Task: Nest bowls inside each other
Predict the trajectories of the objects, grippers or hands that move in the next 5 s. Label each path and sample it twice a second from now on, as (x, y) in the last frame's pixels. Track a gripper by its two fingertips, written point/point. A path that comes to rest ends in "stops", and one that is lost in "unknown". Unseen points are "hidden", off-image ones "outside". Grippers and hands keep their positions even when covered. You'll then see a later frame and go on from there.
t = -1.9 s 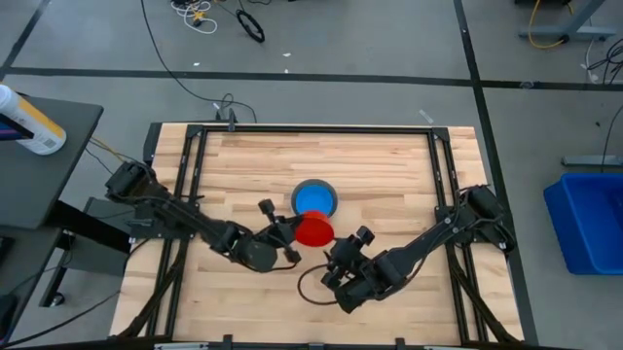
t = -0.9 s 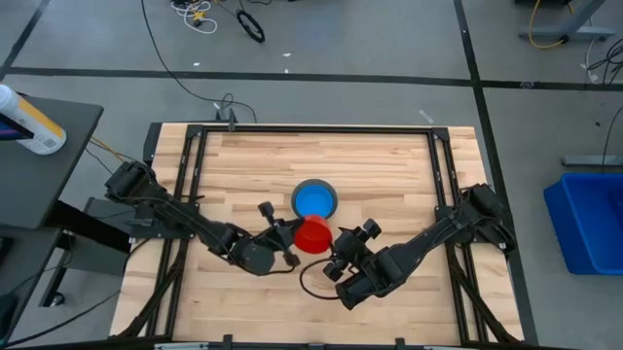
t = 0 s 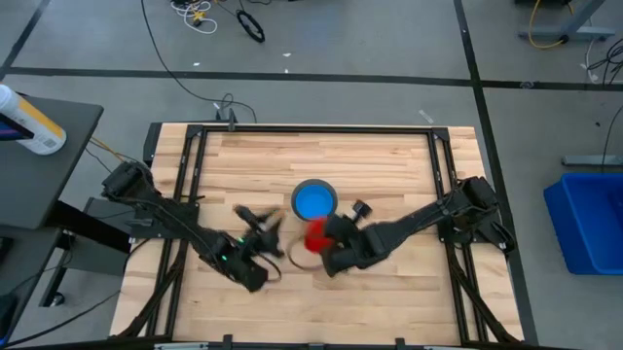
red bowl: (321, 234) (318, 220) (313, 196) (318, 199) (321, 206) stops
robot's left gripper: (282, 204)/(287, 210) (262, 198)/(270, 207) (251, 196)/(259, 204) (251, 195)/(259, 203) (251, 196)/(259, 203) (251, 196)/(259, 203) (251, 196)/(259, 204) (250, 197)/(258, 205) (227, 210)/(231, 220) (212, 236)/(211, 247) (213, 233)/(213, 242)
robot's right gripper: (330, 220)/(331, 220) (328, 197)/(328, 197) (320, 179)/(320, 179) (324, 189)/(324, 189) (323, 199)/(325, 196) (325, 204)/(332, 193) (321, 200)/(327, 189) (323, 183)/(330, 172) (327, 232)/(328, 216) (395, 244)/(393, 237) (442, 283)/(434, 278)

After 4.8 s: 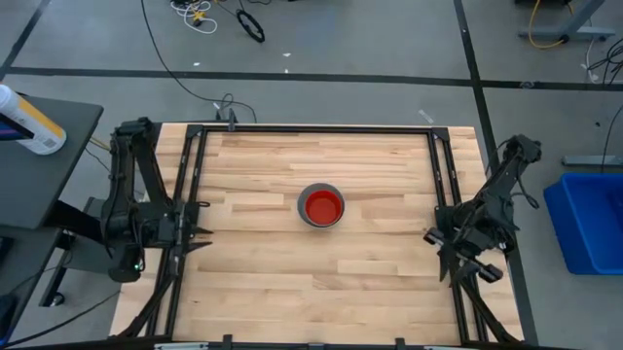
robot's left gripper: (213, 233)/(212, 242) (216, 242)/(216, 251) (228, 200)/(231, 207) (236, 186)/(241, 191) (267, 195)/(270, 204) (276, 204)/(277, 212) (242, 186)/(243, 194) (241, 194)/(242, 201) (237, 192)/(239, 198) stops
robot's right gripper: (447, 288)/(438, 282) (445, 283)/(438, 278) (448, 285)/(439, 280) (447, 283)/(439, 278) (445, 282)/(437, 276) (443, 282)/(435, 277) (442, 283)/(435, 277) (431, 277)/(424, 271) (416, 260)/(411, 252) (403, 250)/(399, 243) (391, 231)/(389, 224)

